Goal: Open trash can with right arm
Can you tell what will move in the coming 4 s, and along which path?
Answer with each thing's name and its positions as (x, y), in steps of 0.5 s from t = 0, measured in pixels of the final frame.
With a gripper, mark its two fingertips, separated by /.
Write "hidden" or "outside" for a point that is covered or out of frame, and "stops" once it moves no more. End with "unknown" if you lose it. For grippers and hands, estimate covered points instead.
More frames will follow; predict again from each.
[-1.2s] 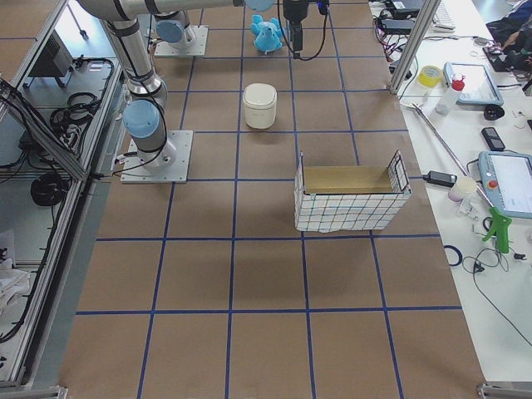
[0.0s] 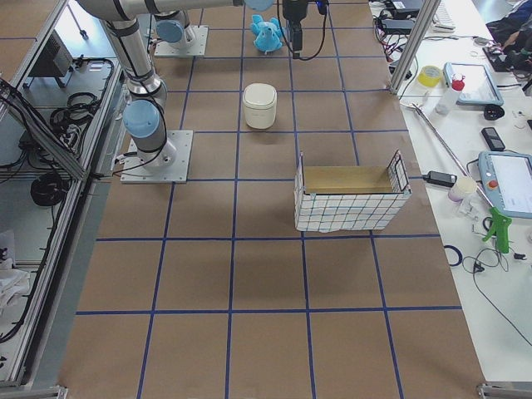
cream trash can lid: (260, 93) (260, 93) (260, 93) (260, 93) (260, 86) (259, 79) stops
black robot gripper: (296, 58)/(296, 57) (284, 67)/(284, 66) (273, 77)/(273, 75) (261, 86)/(261, 84) (267, 82)/(267, 80) (274, 77)/(274, 76) (292, 63)/(292, 61) (298, 58)/(298, 57) (295, 60)/(295, 58)

